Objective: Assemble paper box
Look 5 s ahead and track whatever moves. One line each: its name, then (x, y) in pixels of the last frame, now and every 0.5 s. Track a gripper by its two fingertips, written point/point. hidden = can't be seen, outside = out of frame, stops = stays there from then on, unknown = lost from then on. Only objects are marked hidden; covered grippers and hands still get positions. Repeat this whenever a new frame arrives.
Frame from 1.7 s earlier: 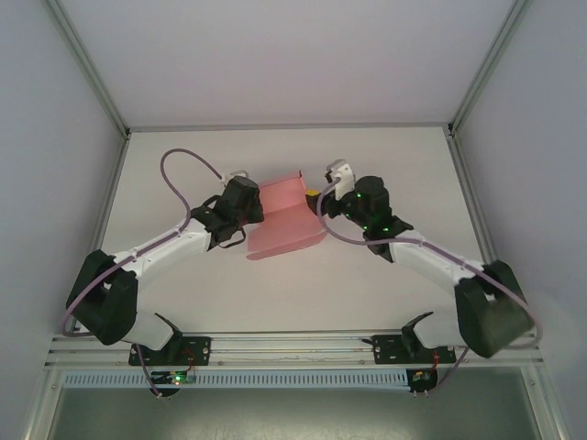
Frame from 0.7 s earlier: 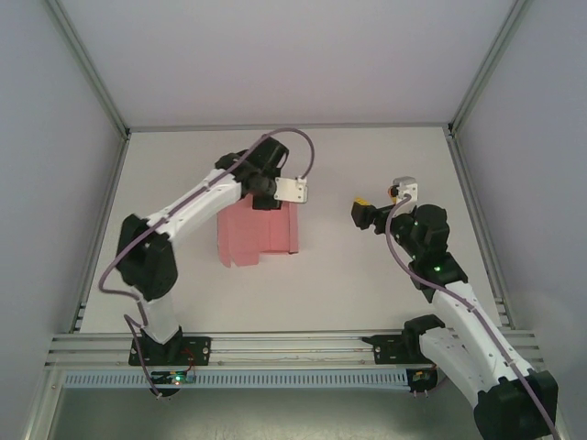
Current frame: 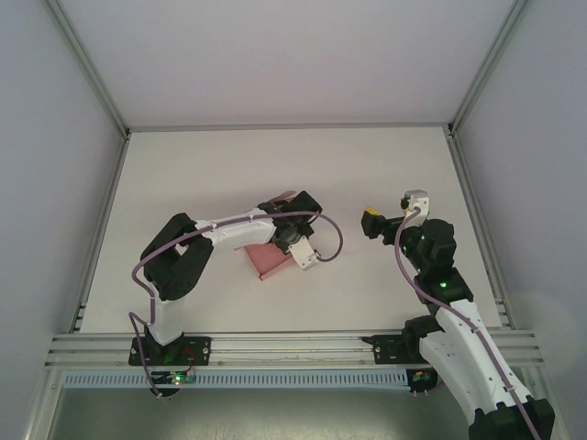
pink paper box: (276, 239) (281, 235) (285, 230) (285, 230) (285, 230) (285, 230) (286, 230) (288, 227) (290, 212) (291, 194) (286, 188)
robot's left gripper: (301, 238)/(300, 239) (317, 237)/(311, 240) (336, 216)/(313, 236) (301, 170)/(310, 208) (219, 182)/(250, 189) (235, 204)/(261, 214) (249, 212)/(259, 219) (255, 214)/(256, 214) (258, 200)/(259, 200) (263, 183)/(264, 183) (265, 175)/(266, 175)
robot's right gripper: (368, 206)/(400, 201) (370, 207)/(402, 203) (368, 208)/(399, 204) (352, 204)/(380, 192) (310, 217)/(321, 188) (308, 215)/(317, 187) (311, 210)/(315, 198) (314, 205)/(314, 205) (314, 187)/(314, 187) (312, 173)/(313, 173) (309, 169)/(309, 169)

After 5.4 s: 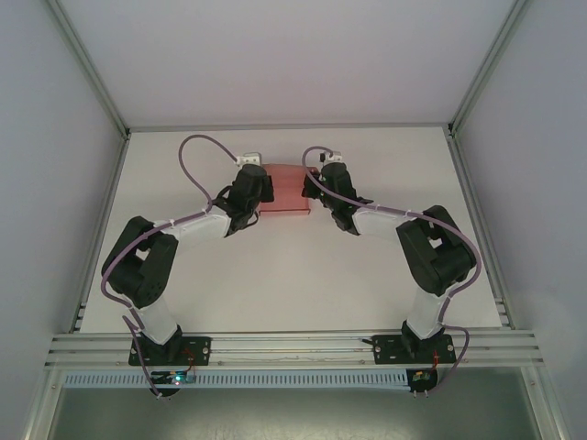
pink paper box: (285, 190) (287, 203) (289, 216) (292, 216) (291, 215) (291, 210) (290, 210) (292, 213) stops
robot's left gripper: (263, 178)/(263, 178) (264, 194)/(265, 194) (266, 206)/(267, 206) (248, 222)/(270, 224) (228, 200)/(260, 195) (244, 212)/(269, 203) (260, 197)/(279, 190) (271, 200)/(278, 198) (272, 201)/(277, 199) (272, 201)/(275, 200) (270, 203)/(271, 203)
robot's right gripper: (306, 172)/(307, 172) (309, 189)/(309, 189) (313, 205)/(313, 205) (317, 211)/(317, 211) (316, 213)/(316, 213) (313, 221)/(313, 220) (313, 220)/(313, 220) (315, 227)/(322, 222) (315, 238)/(340, 222) (325, 205)/(351, 206) (310, 205)/(331, 210)

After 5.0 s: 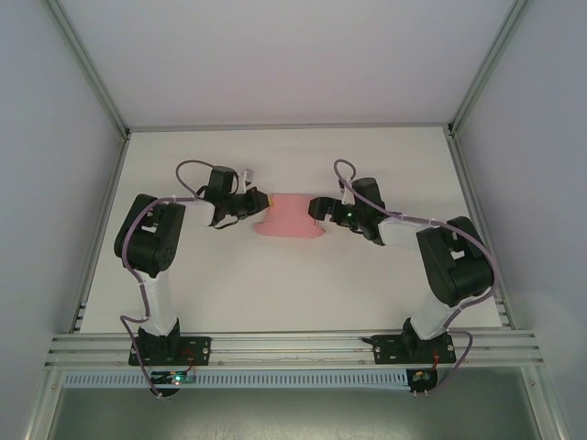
pink paper box: (292, 215) (290, 214) (292, 211) (293, 209) (296, 206) (299, 203) (302, 201) (303, 198) (301, 196) (301, 200) (297, 207)
robot's left gripper: (270, 203)/(271, 203) (269, 203)/(269, 203) (269, 204)/(269, 204) (256, 200)/(271, 194) (253, 162)/(280, 178) (283, 196)/(295, 232) (288, 196)/(295, 231) (287, 194)/(293, 222) (288, 192)/(292, 208) (290, 194)/(294, 210) (286, 207)/(289, 221)
robot's right gripper: (309, 205)/(331, 210) (299, 206)/(314, 213) (304, 200)/(309, 204) (308, 196)/(313, 200) (317, 190)/(323, 194) (318, 187)/(322, 195) (316, 189)/(320, 198) (315, 185)/(317, 196) (315, 184)/(317, 196) (316, 177)/(321, 206) (358, 156)/(367, 180)

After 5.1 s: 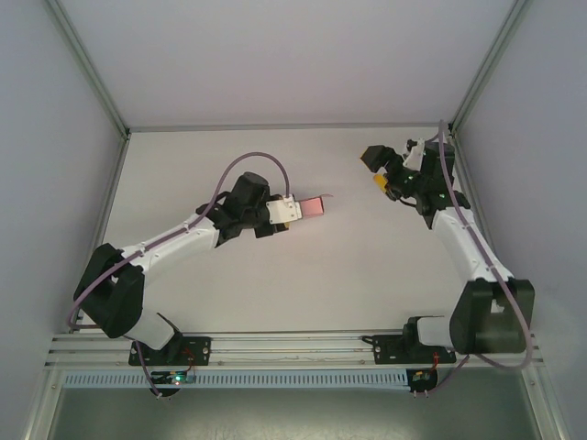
pink paper box: (296, 209) (297, 221) (294, 229) (292, 233) (293, 234) (292, 234) (291, 231) (292, 230) (289, 233) (285, 237) (284, 238)
robot's left gripper: (285, 207)/(288, 221) (284, 217)/(286, 231) (283, 227)/(284, 239) (282, 227)/(284, 239) (283, 228)/(284, 240) (283, 228)/(285, 240) (282, 225)/(285, 237) (284, 224)/(287, 236) (279, 213)/(290, 240) (272, 196)/(291, 222) (253, 210)/(276, 229)
robot's right gripper: (361, 154)/(374, 173) (373, 160)/(397, 164) (336, 191)/(361, 183) (319, 220)/(339, 205) (316, 216)/(325, 208) (318, 216)/(318, 215) (313, 210)/(313, 210) (316, 211)/(317, 211) (316, 210)/(317, 210) (311, 215)/(311, 214) (307, 217)/(308, 217)

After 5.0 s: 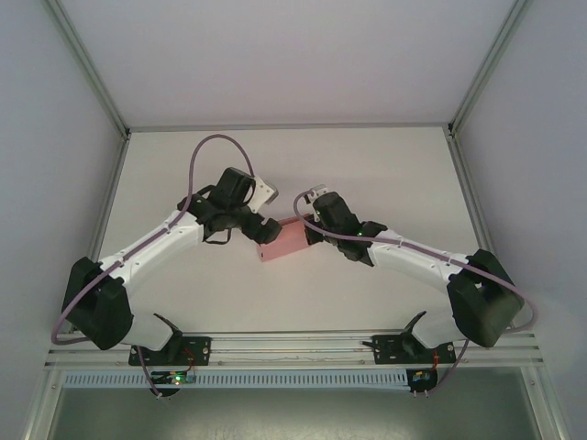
robot's left gripper: (253, 210)/(276, 229) (245, 230)/(262, 239) (252, 234)/(255, 235) (251, 233)/(252, 233) (252, 230)/(253, 230) (253, 231)/(253, 230) (256, 240)/(257, 240) (259, 241)/(259, 241) (260, 240)/(261, 240) (254, 247)/(264, 251) (242, 243)/(271, 245)
robot's right gripper: (307, 217)/(308, 217) (307, 217)/(307, 217) (306, 217)/(306, 217) (304, 221)/(304, 221) (303, 222)/(303, 222) (302, 222)/(302, 222) (305, 226)/(306, 226) (291, 235)/(312, 227) (298, 221)/(323, 220) (298, 229)/(313, 231) (301, 228)/(311, 230)

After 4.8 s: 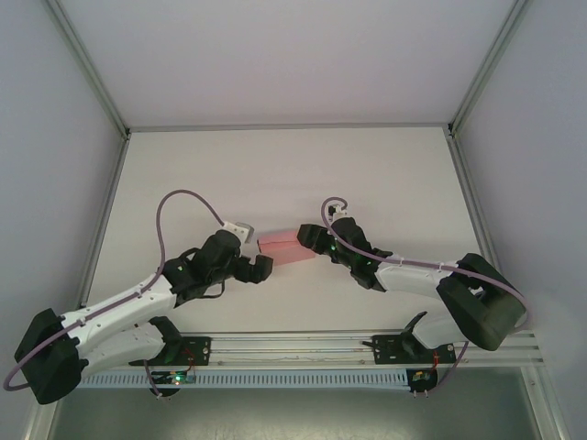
pink paper box: (286, 247) (287, 247) (288, 245) (292, 239) stops
robot's left gripper: (239, 251)/(268, 261) (248, 240)/(273, 233) (259, 248)/(272, 243) (265, 243)/(273, 239) (268, 241)/(275, 238) (269, 238)/(275, 235) (268, 234)/(278, 232) (265, 229)/(286, 228) (216, 207)/(249, 202) (210, 209)/(244, 206) (209, 213)/(243, 211)
robot's right gripper: (300, 228)/(312, 231) (300, 227)/(309, 228) (299, 225)/(308, 226) (304, 221)/(311, 220) (307, 217)/(313, 216) (310, 216)/(315, 216) (310, 215)/(319, 216) (302, 219)/(322, 219) (299, 218)/(317, 196) (293, 247)/(290, 213) (293, 248)/(288, 219)

